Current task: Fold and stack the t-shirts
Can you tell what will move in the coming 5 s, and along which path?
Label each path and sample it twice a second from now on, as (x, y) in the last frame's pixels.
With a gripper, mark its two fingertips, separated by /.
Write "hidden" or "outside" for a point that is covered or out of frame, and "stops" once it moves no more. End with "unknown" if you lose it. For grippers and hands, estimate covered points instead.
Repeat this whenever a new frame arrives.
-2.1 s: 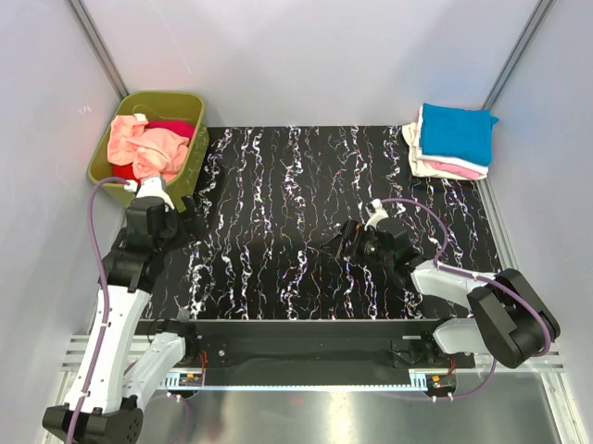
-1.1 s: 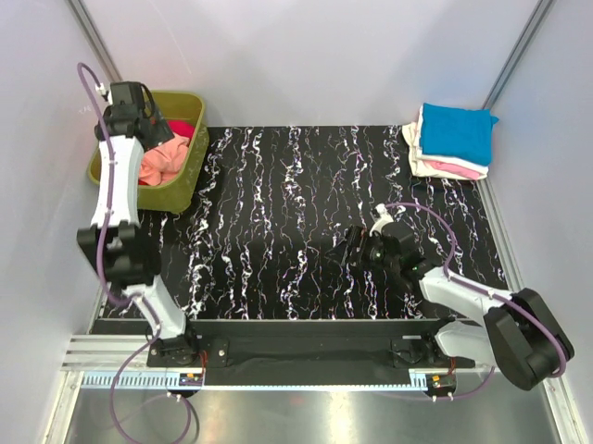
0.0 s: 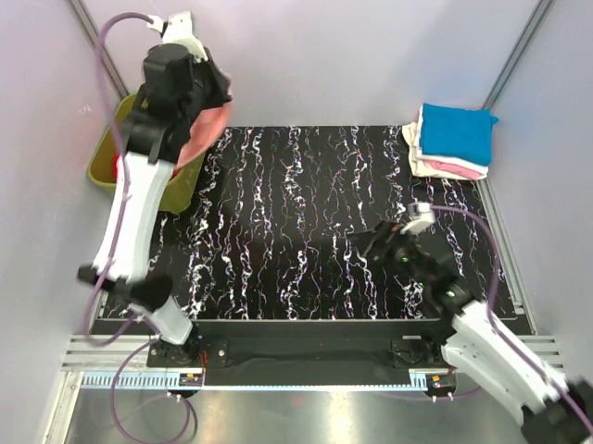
salmon pink t-shirt: (193, 130) (343, 242) (355, 257) (355, 257) (355, 257) (357, 257) (361, 251) stops
robot's left gripper: (222, 78)/(223, 78) (281, 154)/(314, 155) (244, 229)/(276, 230) (219, 248)/(253, 247) (210, 255)/(244, 255) (227, 250)/(253, 253) (308, 269)/(330, 281) (321, 289)/(337, 299) (320, 295)/(333, 303) (318, 285)/(333, 294) (327, 289)/(331, 292)
robot's right gripper: (350, 234)/(370, 237) (400, 208)/(429, 222) (363, 258)/(388, 264) (322, 278)/(341, 276) (326, 283)/(332, 281) (362, 238)/(362, 238) (408, 250)/(408, 250) stops

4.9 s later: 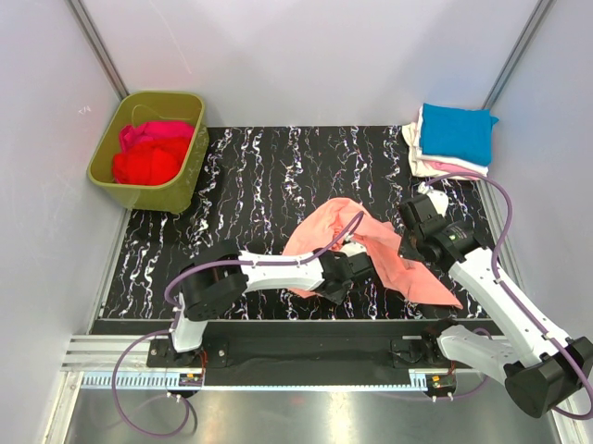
salmon pink t-shirt: (361, 251) (361, 251) (361, 239) (361, 208) (352, 235) (324, 249) (329, 255) (329, 255) (328, 252) (317, 226) (316, 224)
robot's left gripper: (323, 288)/(334, 294) (322, 289)/(323, 290) (320, 264)/(320, 264) (212, 157)/(212, 157) (146, 121)/(146, 121) (215, 95)/(249, 105) (214, 168)/(248, 171) (232, 226)/(263, 224) (235, 219)/(263, 216) (225, 188)/(252, 185) (213, 188)/(243, 188)
robot's right gripper: (408, 251)/(408, 251) (407, 250)/(407, 250) (407, 227)/(407, 227) (495, 172)/(495, 172) (567, 136)/(567, 136) (405, 161)/(433, 167) (401, 166)/(433, 176) (370, 203)/(398, 212) (357, 204)/(383, 213) (344, 176)/(367, 187) (340, 183)/(362, 195)

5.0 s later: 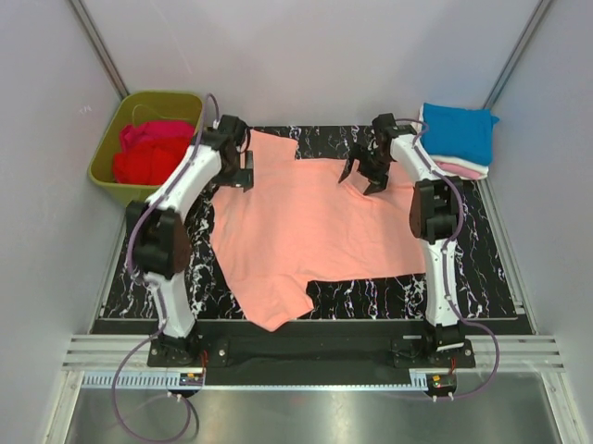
salmon pink t-shirt: (316, 224) (316, 224) (316, 224) (316, 224) (314, 222) (311, 221) (311, 221) (311, 221) (310, 219) (309, 214) (309, 201)
robot's left gripper: (212, 190)/(243, 190) (234, 296)/(266, 297) (244, 323)/(271, 317) (253, 323)/(262, 321) (248, 293)/(249, 293) (228, 286)/(228, 286) (227, 282)/(227, 282) (226, 282)/(226, 282) (226, 274)/(226, 274) (220, 258)/(220, 258) (226, 215)/(227, 215)
robot's right gripper: (340, 183)/(363, 194) (358, 190)/(384, 202) (360, 225)/(386, 237) (371, 218)/(398, 230) (416, 245)/(435, 270) (423, 254)/(436, 279) (425, 260)/(432, 280) (429, 267)/(431, 272) (428, 265)/(428, 265) (427, 253)/(427, 253) (423, 221)/(423, 221)

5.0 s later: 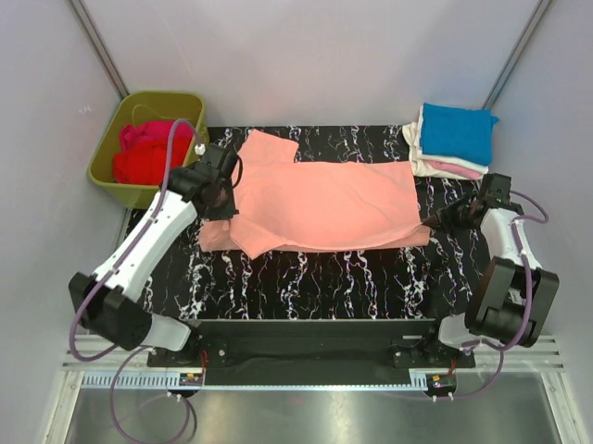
salmon pink t-shirt: (309, 201) (309, 199) (309, 198) (309, 198) (310, 198) (311, 199) (317, 211) (319, 228) stops
robot's left gripper: (226, 217)/(226, 217) (228, 192)/(229, 192) (214, 179)/(241, 175) (203, 241)/(230, 233) (202, 245)/(228, 232) (208, 245)/(216, 241) (215, 249)/(215, 249) (210, 277)/(223, 268) (215, 258)/(231, 249) (221, 256)/(237, 248) (221, 257)/(237, 250)
robot's right gripper: (423, 222)/(423, 222) (418, 203)/(418, 203) (416, 185)/(428, 210) (412, 225)/(424, 249) (414, 230)/(420, 239) (418, 236)/(418, 236) (429, 243)/(429, 243) (435, 248)/(446, 272) (420, 239)/(430, 258) (411, 234)/(421, 251) (417, 200)/(426, 217)

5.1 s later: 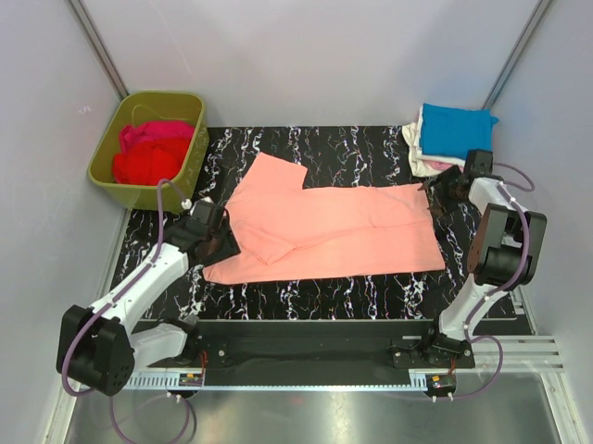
robot's left gripper: (222, 258)/(238, 251) (251, 260)/(264, 256) (265, 262)/(277, 258) (273, 257)/(273, 257) (285, 215)/(287, 215) (259, 199)/(281, 203) (228, 249)/(250, 247) (234, 261)/(254, 256) (225, 280)/(249, 273) (235, 166)/(257, 160) (251, 166)/(268, 159)
robot's right gripper: (420, 191)/(429, 208) (406, 218)/(417, 235) (382, 243)/(393, 256) (381, 243)/(392, 256) (379, 245)/(389, 258) (378, 244)/(388, 256) (390, 233)/(405, 248) (391, 254)/(406, 270) (396, 261)/(413, 283) (359, 259)/(375, 275) (350, 255)/(364, 268)

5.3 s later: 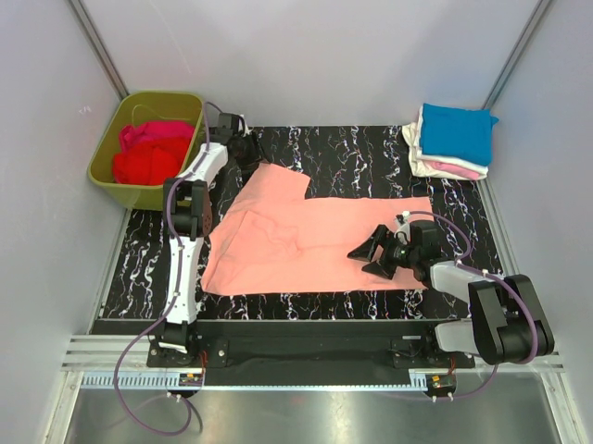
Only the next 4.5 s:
salmon pink t-shirt: (320, 241) (319, 240) (319, 239) (322, 243) (322, 243) (322, 243) (323, 244) (324, 248) (324, 255) (324, 259)
robot's left gripper: (259, 166)/(269, 162) (265, 167)/(265, 167) (260, 147)/(260, 147) (262, 179)/(262, 179) (260, 182)/(260, 182) (261, 182)/(261, 182) (254, 181)/(254, 181) (238, 208)/(238, 208) (228, 226)/(228, 226) (221, 252)/(222, 252)
robot's right gripper: (349, 255)/(362, 267) (349, 256)/(362, 268) (387, 180)/(408, 198) (421, 193)/(439, 208) (420, 195)/(435, 206) (427, 200)/(427, 200) (428, 196)/(428, 196) (433, 214)/(433, 214) (442, 224)/(442, 224) (440, 240)/(440, 240)

